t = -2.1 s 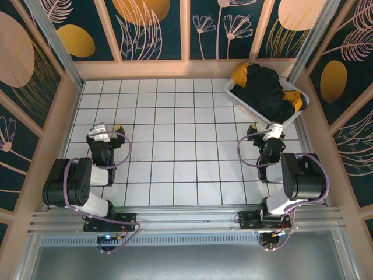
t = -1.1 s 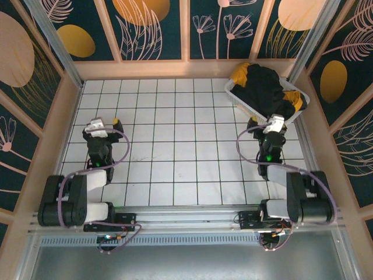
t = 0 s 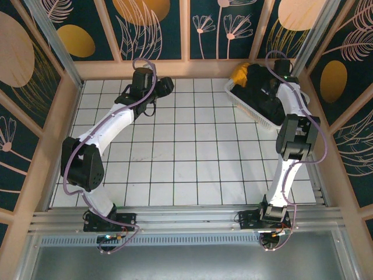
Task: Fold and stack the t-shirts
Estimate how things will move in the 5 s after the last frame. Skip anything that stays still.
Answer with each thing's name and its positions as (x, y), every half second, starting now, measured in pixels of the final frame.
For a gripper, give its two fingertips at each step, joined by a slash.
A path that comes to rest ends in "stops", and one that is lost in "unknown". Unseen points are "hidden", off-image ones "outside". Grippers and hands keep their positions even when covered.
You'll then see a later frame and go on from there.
black t-shirt: (265, 93) (264, 79) (228, 78) (171, 113) (154, 126) (154, 126) (154, 126) (146, 128) (141, 130) (138, 133) (138, 133)
left gripper: (161, 82)/(171, 86) (154, 77)/(164, 83) (142, 72)/(153, 80) (137, 92)/(147, 98) (140, 147)/(149, 144) (182, 136)/(191, 132) (197, 123)/(199, 126) (152, 117)/(154, 120) (134, 117)/(136, 120) stops
right gripper: (263, 91)/(270, 95) (275, 48)/(278, 49) (229, 30)/(232, 31) (181, 85)/(183, 88) (193, 118)/(195, 124) (207, 114)/(210, 119) (219, 100)/(224, 106) (197, 109)/(202, 114) (186, 111)/(190, 116) (187, 106)/(192, 111) (213, 91)/(218, 97)

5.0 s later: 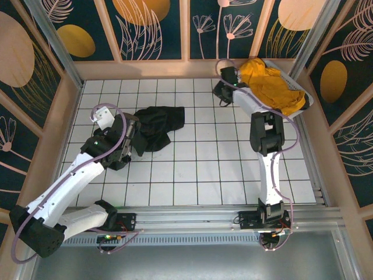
black t-shirt: (138, 133) (138, 133) (139, 131) (151, 113) (165, 89) (171, 100) (175, 120) (169, 122) (168, 113) (169, 102) (170, 91)
left gripper: (135, 119)/(137, 122) (136, 118)/(138, 121) (134, 112)/(136, 115) (121, 91)/(124, 92) (92, 71)/(94, 70) (90, 79)/(93, 79) (123, 100)/(126, 100) (129, 123)/(132, 122) (117, 112)/(120, 111) (100, 93)/(103, 93) (83, 74)/(86, 74)
right gripper: (213, 91)/(218, 97) (171, 116)/(176, 120) (177, 116)/(180, 118) (197, 88)/(199, 90) (238, 51)/(240, 52) (253, 61)/(256, 61) (226, 103)/(229, 106) (194, 149)/(198, 155) (206, 130)/(210, 135) (229, 95)/(233, 97) (252, 60)/(255, 59)

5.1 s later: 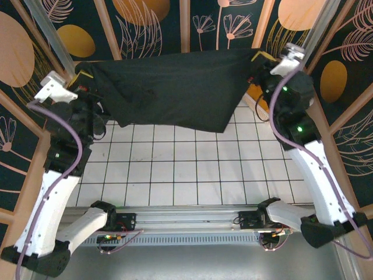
black t-shirt: (170, 89) (169, 101) (169, 113) (168, 125) (170, 124) (181, 128) stops
left gripper: (80, 71)/(83, 70) (92, 91)/(96, 89) (103, 111)/(110, 107) (115, 131)/(123, 126) (112, 126)/(122, 121) (101, 126)/(112, 123) (107, 142)/(116, 140) (112, 155)/(119, 152) (115, 156)/(119, 156) (115, 152)/(120, 150) (114, 147)/(121, 143)
right gripper: (256, 53)/(260, 51) (241, 79)/(244, 80) (225, 106)/(229, 108) (209, 132)/(213, 136) (214, 133)/(218, 136) (230, 131)/(238, 137) (234, 124)/(243, 132) (234, 128)/(244, 136) (236, 132)/(245, 140) (228, 132)/(238, 140) (219, 132)/(229, 139)

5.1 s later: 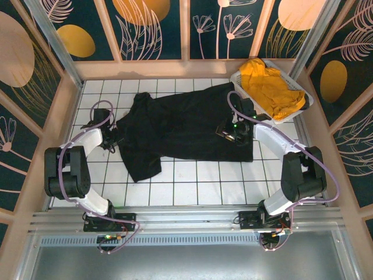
black t-shirt: (184, 128) (184, 128) (182, 128) (181, 127) (181, 128) (181, 111) (176, 88) (165, 77) (157, 67) (150, 57) (154, 76)
left gripper: (114, 146)/(121, 142) (115, 150)/(119, 148) (114, 145)/(118, 143) (114, 142)/(117, 140) (114, 142)/(117, 141) (109, 112)/(112, 111) (89, 72)/(91, 71) (63, 55)/(66, 55) (55, 52)/(58, 52) (46, 48)/(50, 48) (66, 81)/(69, 81)
right gripper: (217, 132)/(227, 139) (217, 132)/(227, 139) (234, 140)/(245, 150) (240, 151)/(254, 163) (240, 158)/(250, 166) (241, 115)/(245, 119) (248, 64)/(250, 65) (257, 50)/(260, 49) (254, 46)/(257, 45) (251, 43)/(254, 41) (240, 70)/(243, 69)

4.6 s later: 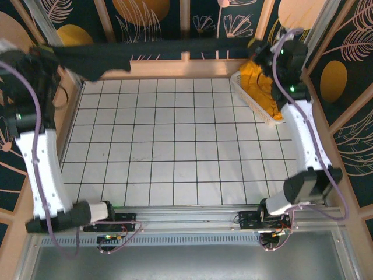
black t-shirt: (149, 55) (155, 81) (162, 107) (166, 121) (169, 127) stops
left gripper: (45, 47)/(48, 47) (71, 90)/(74, 90) (97, 133)/(100, 132) (108, 153)/(111, 152) (109, 157)/(112, 156) (107, 162)/(115, 157) (133, 191)/(146, 186) (136, 180)/(143, 177) (137, 171)/(140, 168) (133, 168)/(136, 166) (132, 168)/(135, 166)
right gripper: (250, 42)/(253, 40) (238, 76)/(241, 77) (226, 111)/(228, 113) (224, 133)/(227, 136) (230, 148)/(233, 150) (231, 137)/(241, 148) (224, 136)/(235, 144) (234, 138)/(244, 148) (244, 144)/(253, 155) (243, 154)/(255, 166) (240, 157)/(251, 168)

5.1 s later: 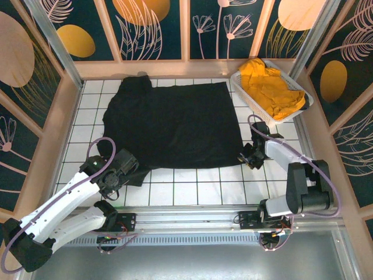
black t-shirt: (169, 128) (169, 128) (170, 124) (170, 119) (171, 117) (170, 116) (170, 116) (169, 116) (168, 118) (168, 128) (168, 137)
left gripper: (132, 168)/(135, 166) (132, 167)/(135, 165) (129, 149)/(131, 147) (125, 130)/(128, 128) (124, 121)/(126, 119) (123, 119)/(126, 117) (115, 128)/(124, 122) (101, 154)/(109, 150) (100, 152)/(104, 151) (106, 159)/(111, 156) (111, 166)/(119, 161)
right gripper: (239, 157)/(251, 168) (240, 163)/(244, 166) (238, 146)/(242, 149) (237, 130)/(240, 133) (234, 119)/(238, 124) (232, 115)/(237, 120) (232, 114)/(240, 123) (233, 130)/(240, 138) (228, 133)/(233, 137) (216, 133)/(225, 138) (204, 132)/(217, 139)

